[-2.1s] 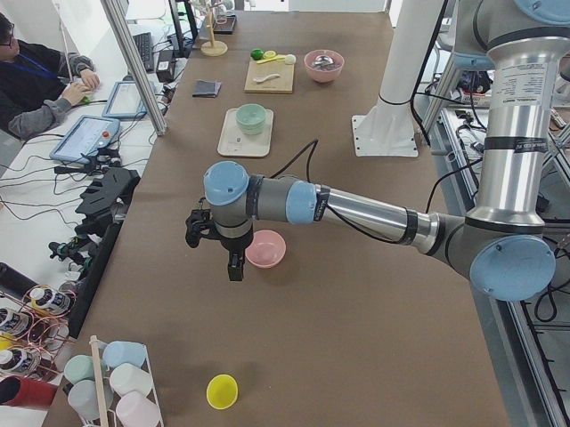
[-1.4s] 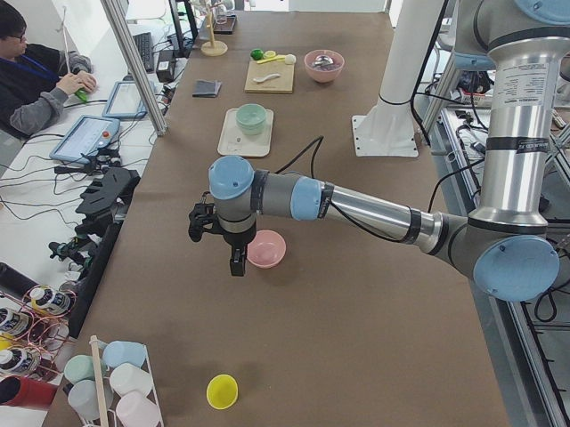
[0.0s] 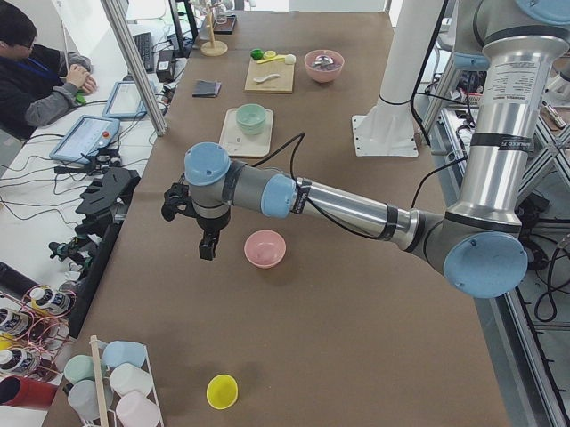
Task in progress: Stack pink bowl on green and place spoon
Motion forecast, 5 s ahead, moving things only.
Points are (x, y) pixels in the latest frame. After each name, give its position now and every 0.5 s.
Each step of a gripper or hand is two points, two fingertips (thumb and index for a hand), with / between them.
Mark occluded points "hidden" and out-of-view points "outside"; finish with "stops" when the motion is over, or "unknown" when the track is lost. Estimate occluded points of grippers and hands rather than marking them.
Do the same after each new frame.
small pink bowl: (265, 248) (265, 248) (265, 248) hidden hidden hidden (256, 197) (256, 175) (256, 146) (256, 117) (254, 107)
robot's left gripper: (208, 247)/(219, 219) (212, 258)/(223, 232) (232, 273)/(241, 247) (252, 278)/(259, 254) (257, 283)/(263, 264) (262, 266)/(262, 265) (254, 226)/(255, 225) (238, 163)/(238, 162) (255, 123)/(255, 122) (259, 116)/(259, 116) (255, 119)/(255, 118)
robot's right gripper: outside (273, 7)/(272, 1) (273, 16)/(274, 10) (274, 20)/(275, 13) (274, 20)/(275, 13) (274, 20)/(275, 13) (274, 19)/(274, 13) (272, 21)/(272, 15) stops

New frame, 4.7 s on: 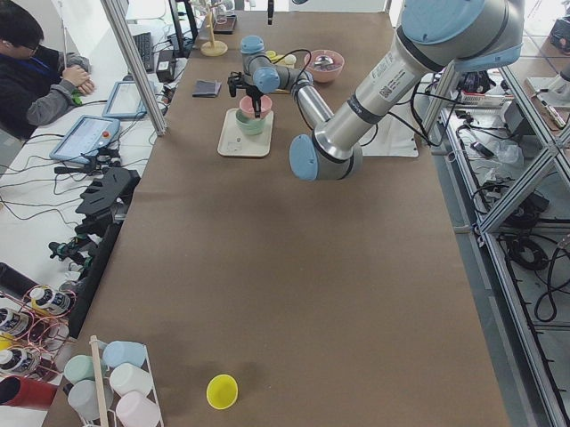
robot's left gripper: (258, 117)/(258, 117) (254, 119)/(254, 119) (251, 122)/(251, 122) (251, 123)/(251, 122) (249, 126)/(249, 117) (239, 125)/(240, 109) (221, 175)/(228, 154) (214, 241)/(227, 217) (217, 256)/(231, 232) stops
robot's right gripper: (268, 24)/(269, 17) (268, 24)/(269, 17) (268, 24)/(269, 17) (268, 24)/(269, 17) (268, 24)/(269, 17) (264, 25)/(265, 19) (261, 42)/(258, 34) (266, 64)/(261, 54) (270, 75)/(264, 66) (271, 77)/(266, 70) (271, 77)/(268, 72)

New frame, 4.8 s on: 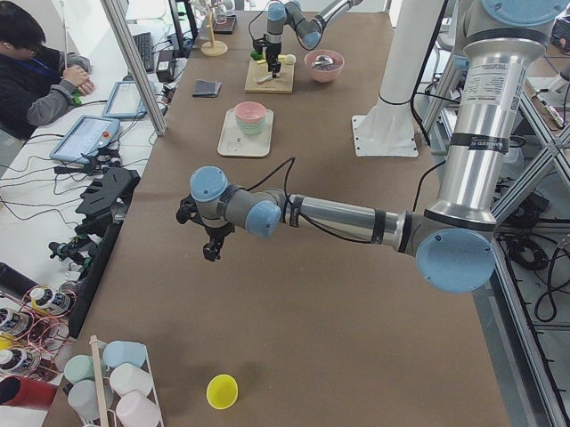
white spoon: (266, 78) (266, 78) (266, 78) (265, 78) (256, 73) (251, 77) (251, 88) (252, 98) (252, 105) (254, 109) (256, 111)
hand on the left: (84, 71)/(89, 77) (84, 71)/(89, 77) (84, 71)/(89, 77) (84, 71)/(89, 77) (84, 71)/(89, 77) (84, 71)/(89, 77) (84, 71)/(89, 77) (68, 63)/(74, 66) (36, 47)/(42, 42) (30, 43)/(37, 38) (53, 53)/(61, 54)
robot's right gripper: (271, 77)/(267, 71) (272, 78)/(268, 72) (272, 78)/(269, 74) (271, 77)/(270, 75) (263, 72)/(261, 71) (256, 74)/(256, 72) (257, 96)/(257, 94) (255, 108)/(255, 106) (256, 110)/(257, 107) (257, 111)/(258, 106) (253, 109)/(255, 96)

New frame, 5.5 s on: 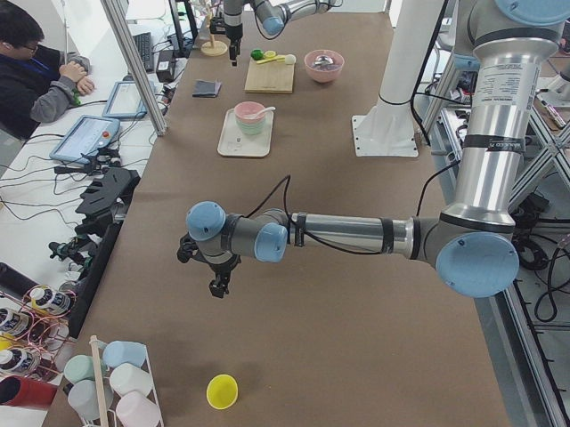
robot's left gripper: (225, 289)/(237, 261) (254, 302)/(264, 270) (270, 309)/(277, 276) (263, 310)/(273, 277) (265, 306)/(275, 273) stops
robot's right gripper: (232, 67)/(236, 56) (239, 30)/(240, 21) (257, 12)/(257, 4) (274, 2)/outside stops

